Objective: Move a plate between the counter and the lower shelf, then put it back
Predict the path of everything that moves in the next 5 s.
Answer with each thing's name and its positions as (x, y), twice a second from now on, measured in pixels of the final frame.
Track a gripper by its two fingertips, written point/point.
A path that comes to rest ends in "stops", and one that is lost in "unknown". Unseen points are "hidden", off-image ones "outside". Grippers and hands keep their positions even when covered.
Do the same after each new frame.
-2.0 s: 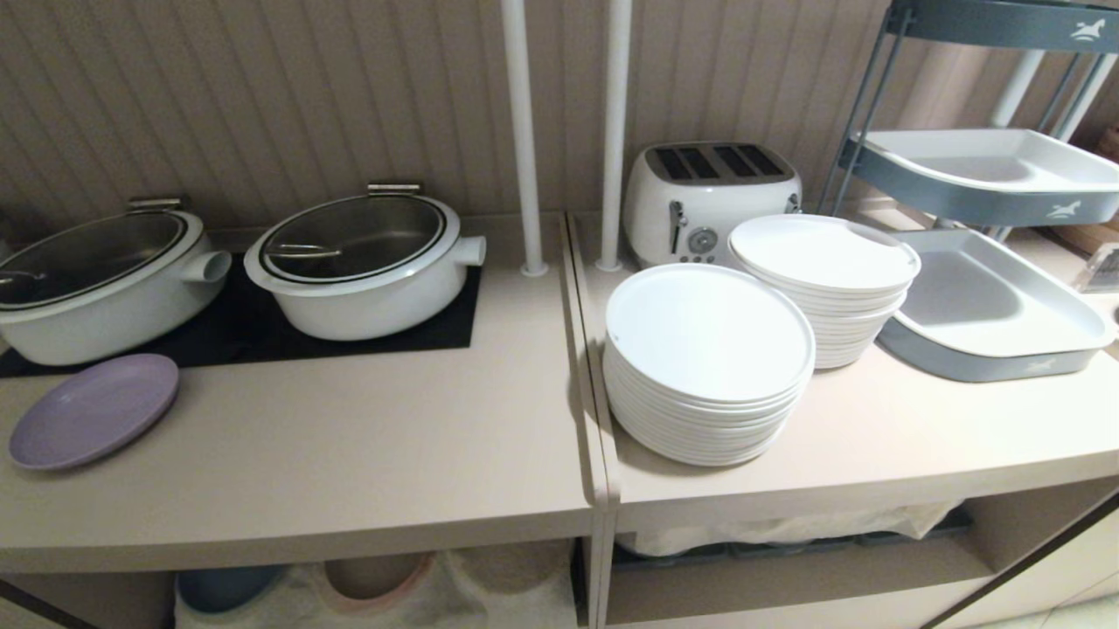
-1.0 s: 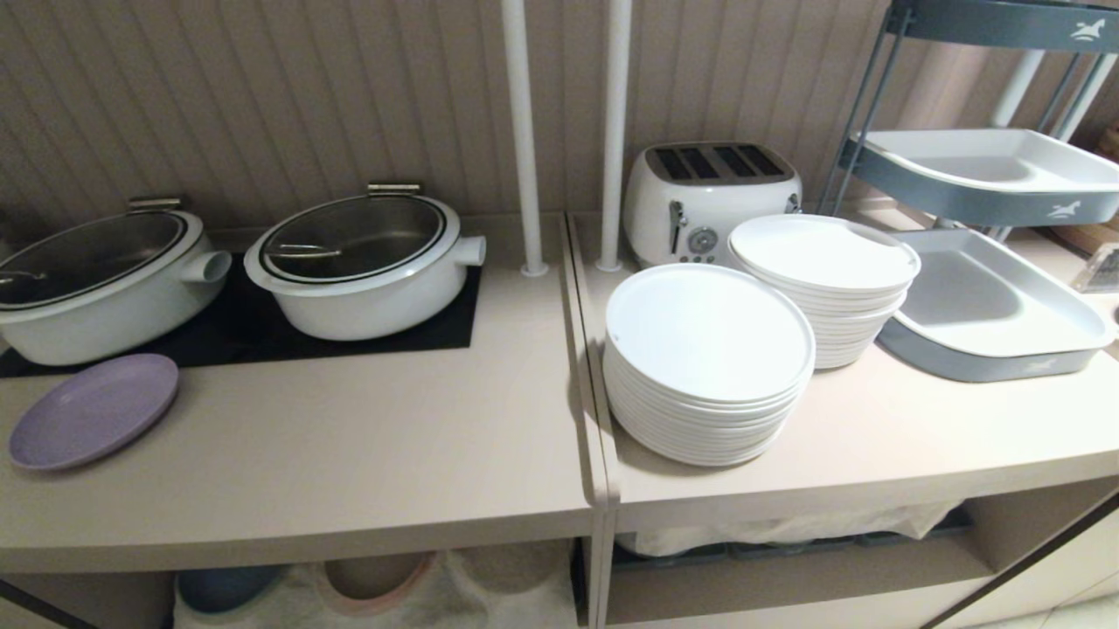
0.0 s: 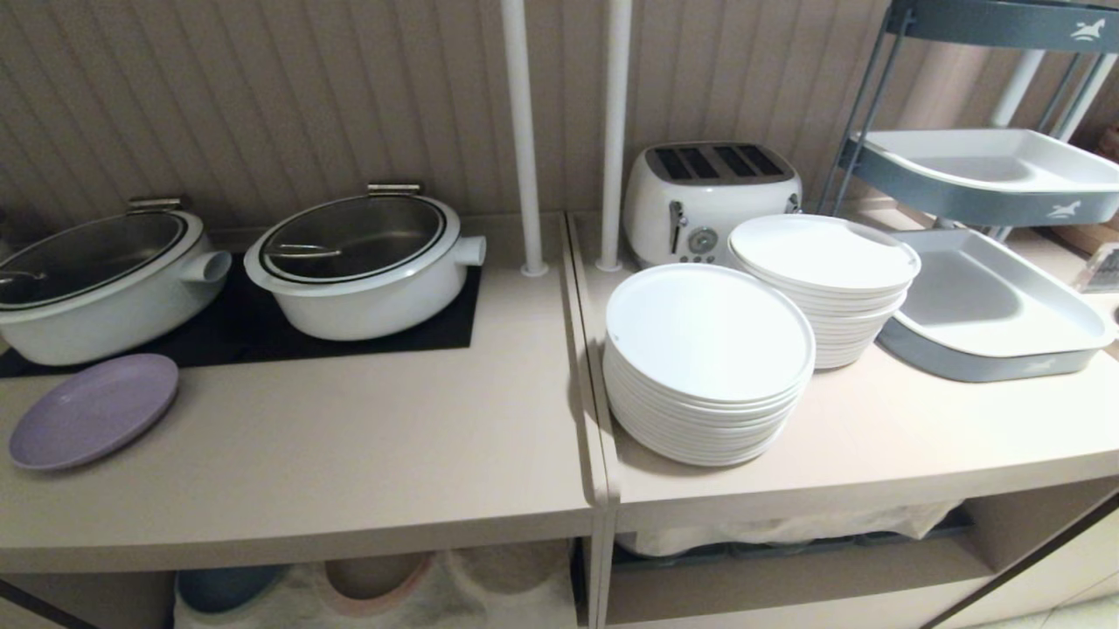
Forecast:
purple plate: (94, 412) (94, 412) (99, 420) (141, 425) (209, 427) (283, 427) (342, 416) (380, 395) (407, 379) stops

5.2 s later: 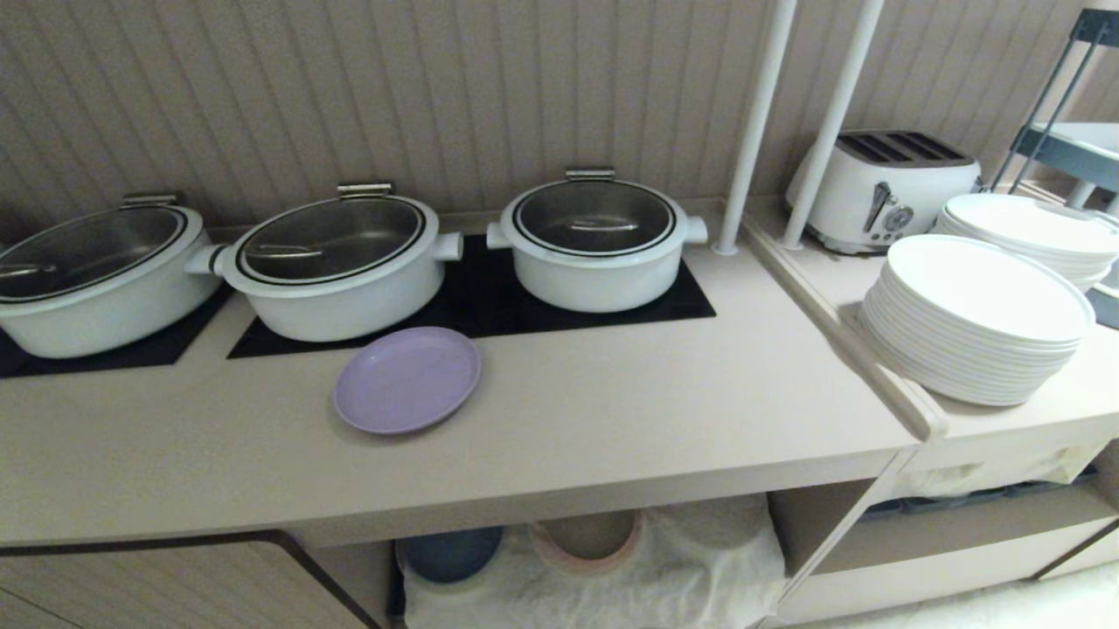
robot's left gripper: outside (2, 574)/(6, 574) (71, 552)/(75, 552) (212, 424)/(215, 423) (296, 399)/(299, 398) (328, 384)/(330, 383) (317, 385)/(319, 384) (317, 393)/(319, 392) (328, 393)/(333, 391) (319, 390)/(366, 370) (305, 395)/(370, 369)

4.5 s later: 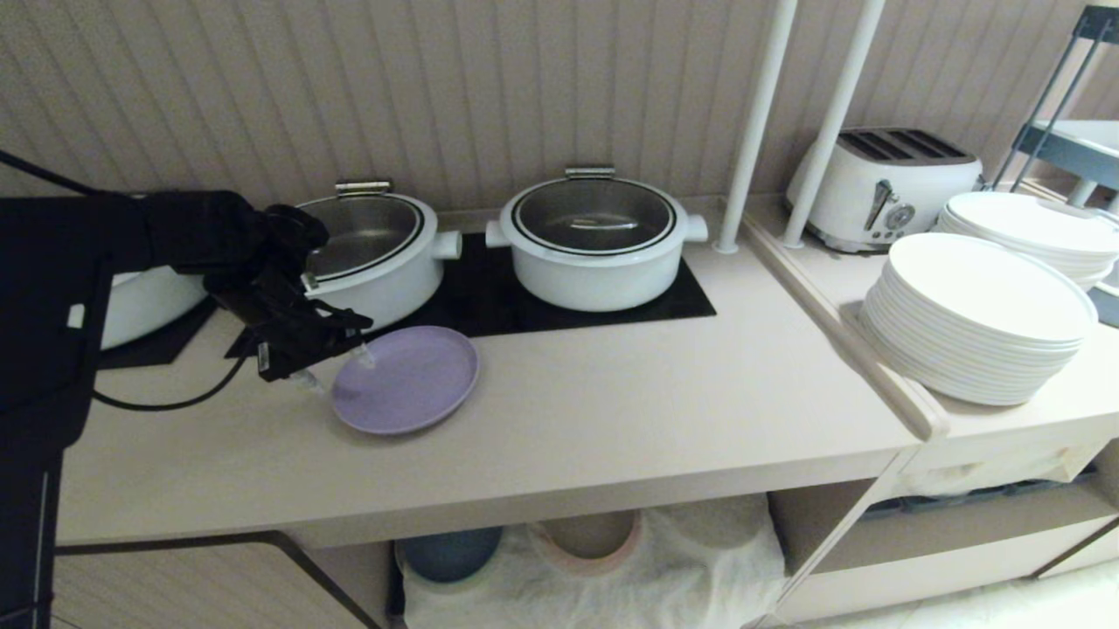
robot's left gripper: (318, 389)/(367, 368) (304, 395)/(369, 369) (301, 402)/(371, 374) (310, 404)/(380, 375) (316, 408)/(386, 379) (319, 407)/(388, 379) (321, 407)/(386, 380) (347, 398)/(360, 393) (350, 394)/(357, 392) (344, 396)/(351, 394) (340, 398)/(344, 396)

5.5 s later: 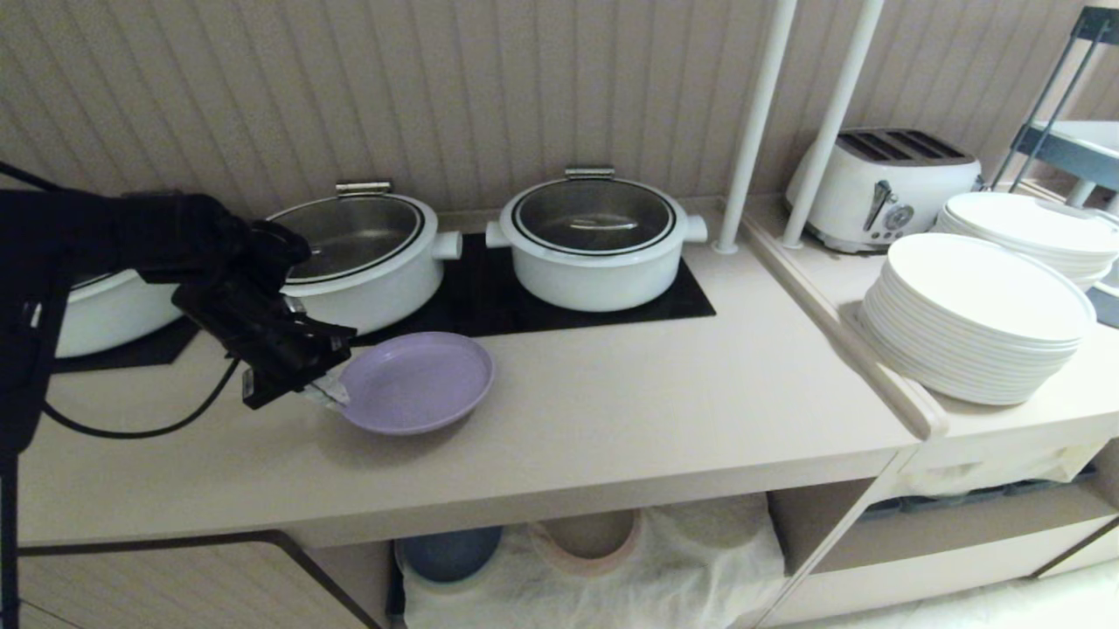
purple plate: (414, 383) (405, 397) (391, 418) (363, 473) (327, 568) hidden hidden hidden hidden hidden hidden
robot's left gripper: (337, 405)/(341, 404) (329, 416)/(333, 414) (303, 439)/(307, 437) (259, 494)/(264, 491) (198, 588)/(203, 586) outside outside outside outside stops

